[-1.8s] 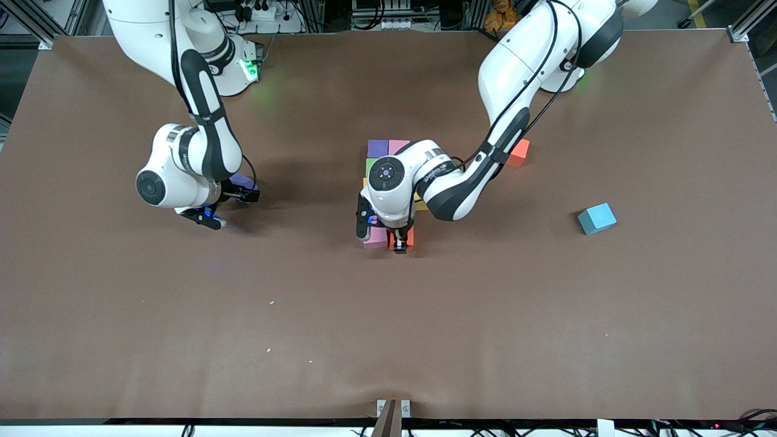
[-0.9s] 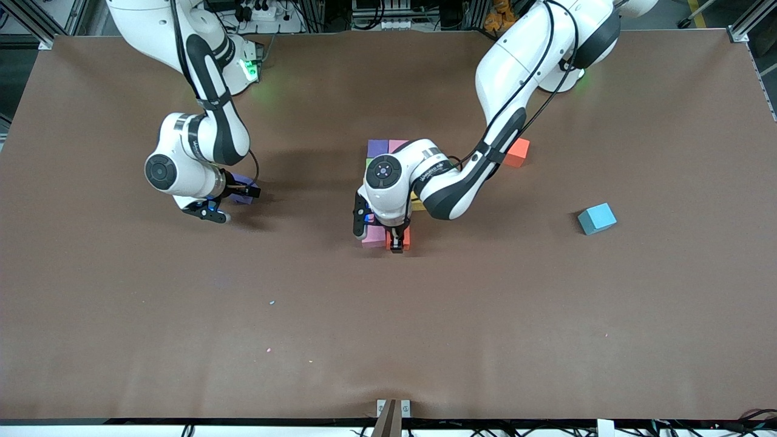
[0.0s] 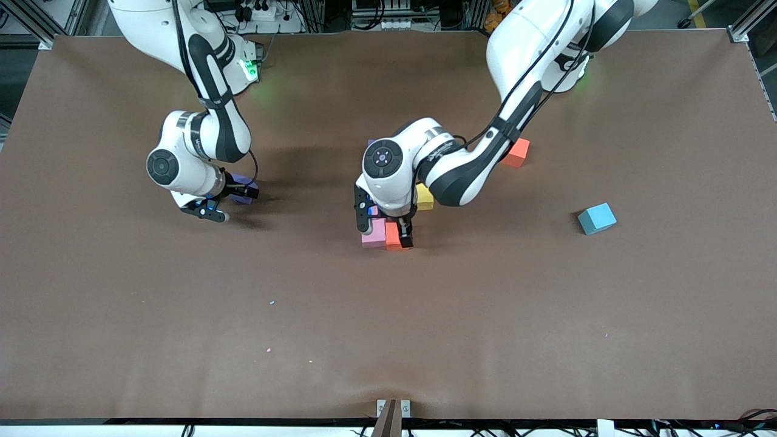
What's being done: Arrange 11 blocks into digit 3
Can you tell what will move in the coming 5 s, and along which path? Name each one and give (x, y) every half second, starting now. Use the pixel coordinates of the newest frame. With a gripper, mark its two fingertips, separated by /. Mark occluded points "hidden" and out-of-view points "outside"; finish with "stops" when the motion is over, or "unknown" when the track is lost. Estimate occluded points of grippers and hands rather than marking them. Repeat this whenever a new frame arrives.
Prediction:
purple block: (242, 189) (242, 189) (242, 189) (243, 190) (255, 193) (267, 196) (287, 198) (340, 203) (388, 205) (423, 217) (428, 225)
robot's left gripper: (404, 208)/(409, 240) (437, 207)/(448, 242) (529, 243)/(555, 276) (609, 258)/(647, 286) (629, 260)/(672, 282) (646, 259)/(690, 268) (681, 250)/(730, 251) (717, 242)/(771, 239) (738, 234)/outside (735, 231)/outside (733, 228)/outside
robot's right gripper: (227, 186)/(254, 193) (228, 186)/(255, 193) (229, 185)/(256, 192) (229, 184)/(256, 191) (236, 184)/(255, 189) (244, 189)/(262, 193) (282, 190)/(301, 199) (334, 193)/(349, 207) (387, 197)/(396, 215) (426, 211)/(430, 232) (433, 218)/(434, 238)

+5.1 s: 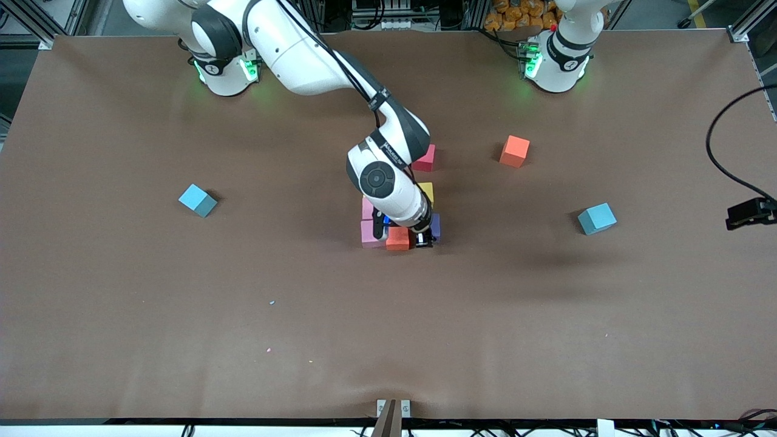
robot's left gripper: (731, 226)/outside (713, 196)/(764, 185) (698, 189)/(749, 177) (696, 188)/(746, 176) (695, 187)/(745, 175) (694, 186)/(744, 173) (699, 178)/(750, 165) (694, 179)/(745, 167) (684, 176)/(737, 165) (681, 166)/(731, 157) (683, 166)/(733, 157)
robot's right gripper: (432, 219)/(433, 239) (430, 222)/(431, 242) (427, 227)/(427, 246) (425, 229)/(425, 248) (422, 224)/(425, 253) (424, 214)/(429, 245) (392, 218)/(404, 249) (294, 237)/(319, 263) (192, 244)/(227, 257) (122, 224)/(163, 221) (24, 187)/(72, 175)

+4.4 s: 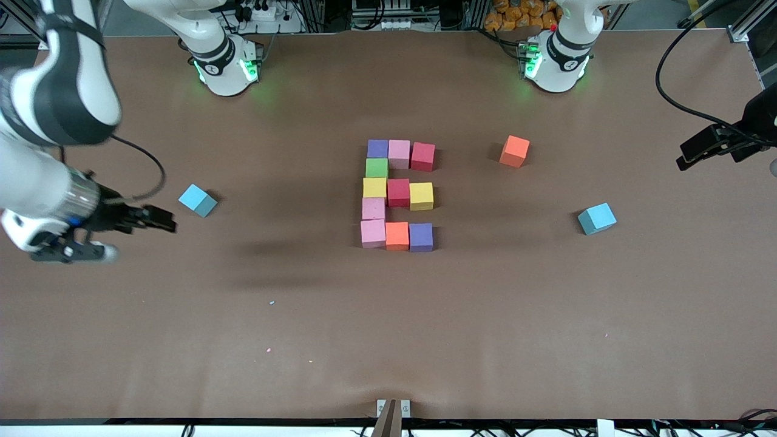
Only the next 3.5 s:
robot's left gripper: (681, 167)/(731, 158) (683, 166)/(733, 157) (686, 168)/(736, 158) (684, 166)/(734, 156) (677, 163)/(729, 157) (676, 162)/(728, 156) (673, 161)/(725, 156) (661, 160)/(713, 156)
robot's right gripper: (134, 229)/(174, 228) (41, 192)/(87, 181) (4, 173)/(53, 165) (5, 168)/(52, 169) (24, 177)/(73, 182) (31, 177)/(77, 183) (40, 183)/(85, 188) (37, 180)/(83, 186)

